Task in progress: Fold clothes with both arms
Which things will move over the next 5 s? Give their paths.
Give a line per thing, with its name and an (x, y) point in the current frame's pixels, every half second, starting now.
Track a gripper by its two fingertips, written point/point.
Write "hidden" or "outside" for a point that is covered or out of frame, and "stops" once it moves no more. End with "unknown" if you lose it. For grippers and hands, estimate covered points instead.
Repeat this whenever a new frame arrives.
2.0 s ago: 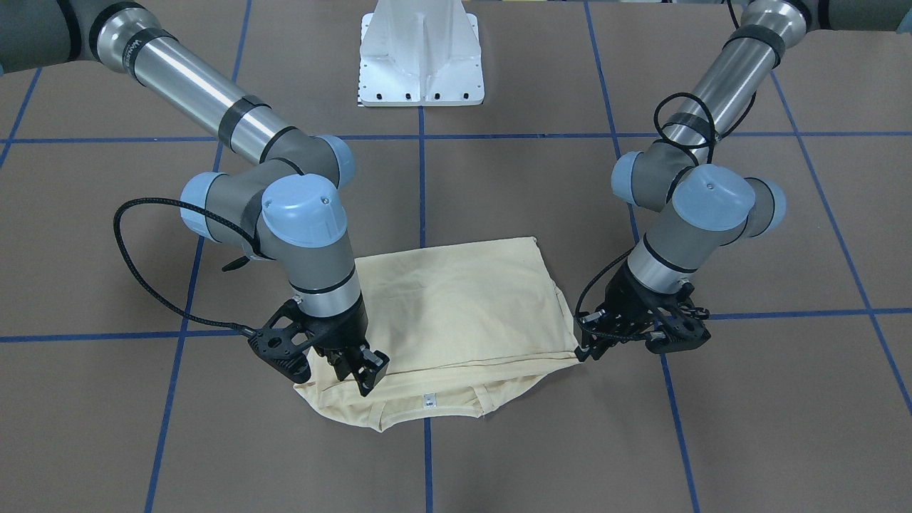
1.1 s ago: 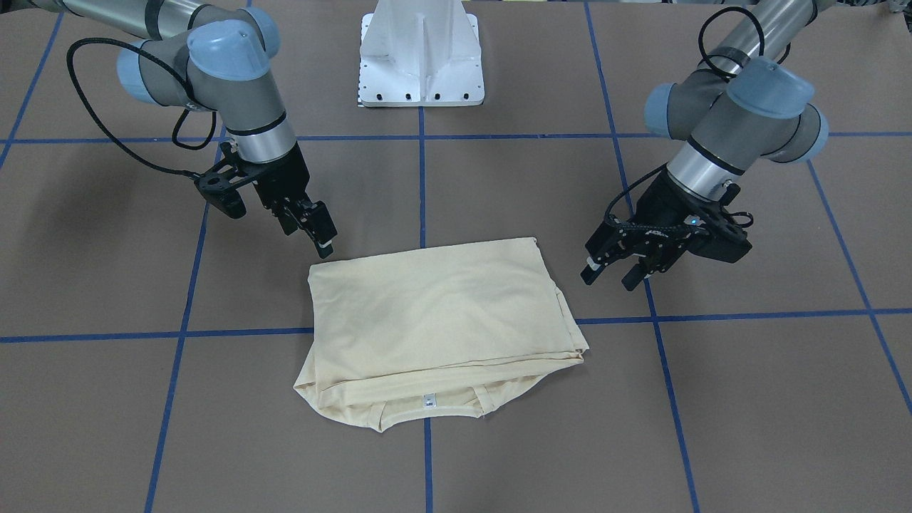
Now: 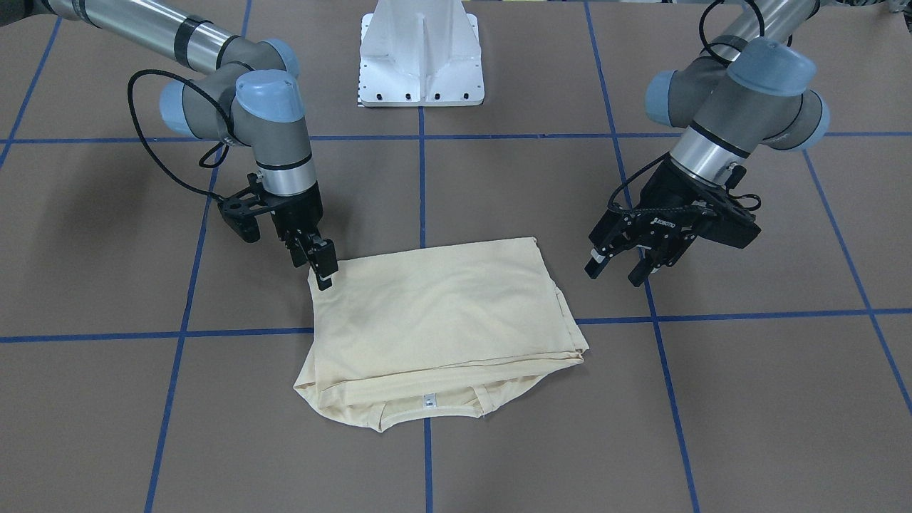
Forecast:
cream T-shirt: (436, 332) (436, 332) (436, 332) (426, 317) (412, 297) (400, 271) (394, 238) (389, 217) (383, 197) stops
robot's left gripper: (630, 284)/(590, 276) (631, 284)/(591, 276) (634, 285)/(593, 277) (634, 283)/(593, 275) (630, 280)/(590, 271) (607, 261)/(567, 247) (563, 232)/(524, 216) (533, 202)/(494, 191) (514, 173)/(477, 175) (508, 177)/(473, 180) (511, 191)/(480, 196)
robot's right gripper: (325, 288)/(302, 266) (326, 290)/(302, 269) (328, 292)/(308, 273) (321, 282)/(319, 279) (317, 252)/(316, 252) (322, 169)/(322, 169) (341, 90)/(341, 90) (322, 89)/(308, 81) (319, 133)/(291, 116) (319, 179)/(290, 162) (315, 190)/(286, 171)

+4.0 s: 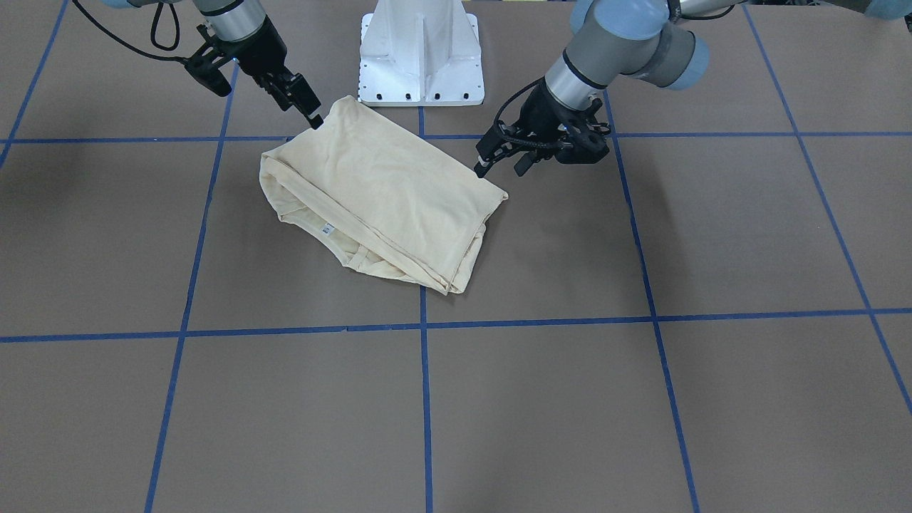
cream T-shirt: (383, 197) (383, 197) (383, 197) (383, 197) (383, 197) (394, 209) (416, 236) (425, 244) (434, 253) stops
robot's left gripper: (515, 174)/(478, 175) (508, 176)/(473, 179) (511, 191)/(480, 196) (509, 196)/(484, 200) (502, 199)/(493, 201) (500, 206)/(500, 206) (527, 280)/(526, 281) (546, 332)/(524, 336) (556, 282)/(523, 285) (558, 274)/(525, 277) (558, 274)/(525, 277)
robot's right gripper: (319, 129)/(290, 112) (319, 178)/(290, 160) (316, 189)/(286, 171) (314, 193)/(284, 174) (313, 194)/(283, 175) (310, 197)/(280, 177) (307, 198)/(278, 179) (315, 195)/(285, 176) (369, 176)/(338, 162) (383, 174)/(353, 160) (383, 176)/(355, 162)

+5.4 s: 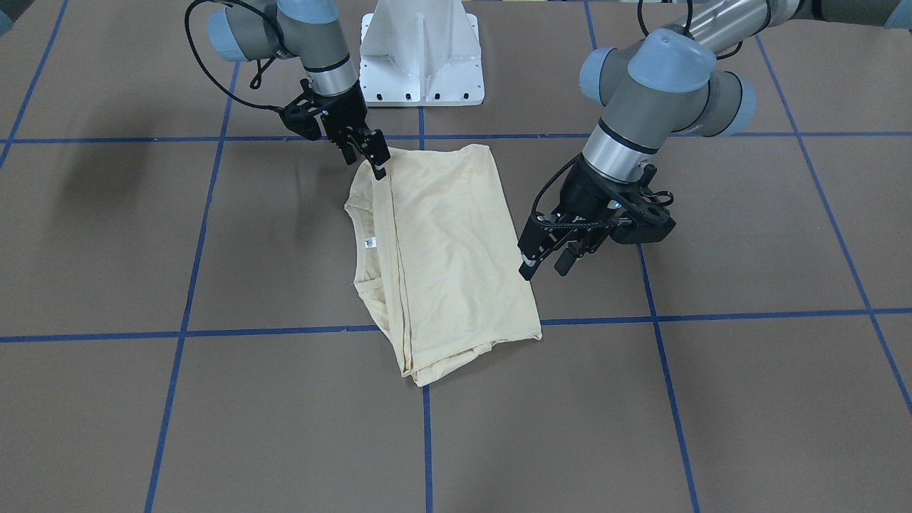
robot's left gripper: (558, 273)/(525, 277) (558, 273)/(525, 277) (557, 273)/(524, 276) (556, 268)/(523, 271) (548, 255)/(515, 258) (522, 182)/(484, 184) (505, 145)/(474, 151) (499, 134)/(474, 143) (490, 130)/(466, 139) (486, 136)/(466, 144) (476, 141)/(473, 142)
robot's right gripper: (381, 178)/(353, 164) (381, 179)/(354, 166) (379, 181)/(358, 169) (369, 176)/(369, 176) (368, 169)/(367, 169) (363, 160)/(363, 159) stops

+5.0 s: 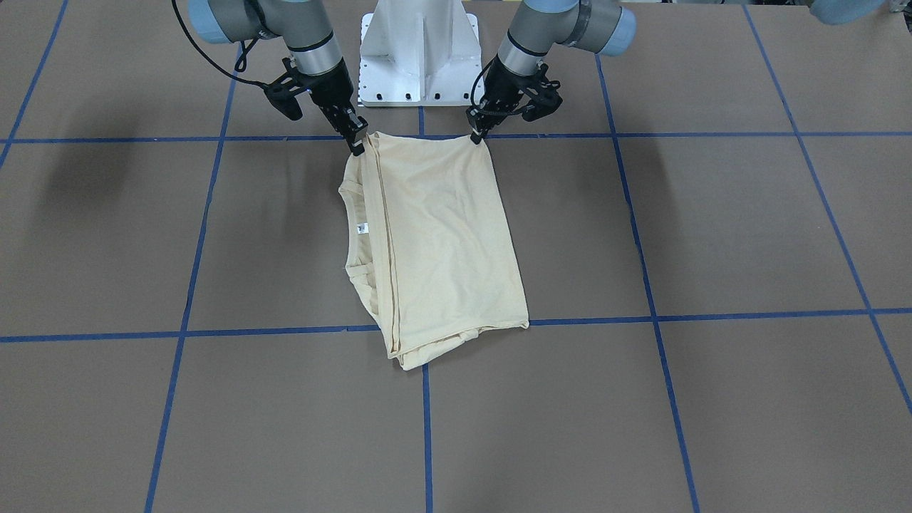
cream T-shirt: (432, 245) (431, 228) (432, 223) (438, 246) (444, 268) (449, 286) stops
robot's left gripper: (477, 142)/(473, 143) (477, 115)/(476, 115) (497, 124)/(496, 124) (523, 214)/(522, 214) (526, 272)/(525, 273) (555, 307)/(545, 309) (576, 304)/(540, 311) (599, 281)/(557, 274) (715, 269)/(662, 248) (869, 243)/(811, 216) outside/(906, 170)
robot's right gripper: (359, 154)/(358, 154) (353, 144)/(352, 143) (361, 152)/(360, 152) (373, 239)/(372, 238) (384, 303)/(383, 302) (391, 354)/(377, 341) (385, 375)/(346, 337) (309, 340)/(260, 322) (141, 347)/(81, 344) outside outside

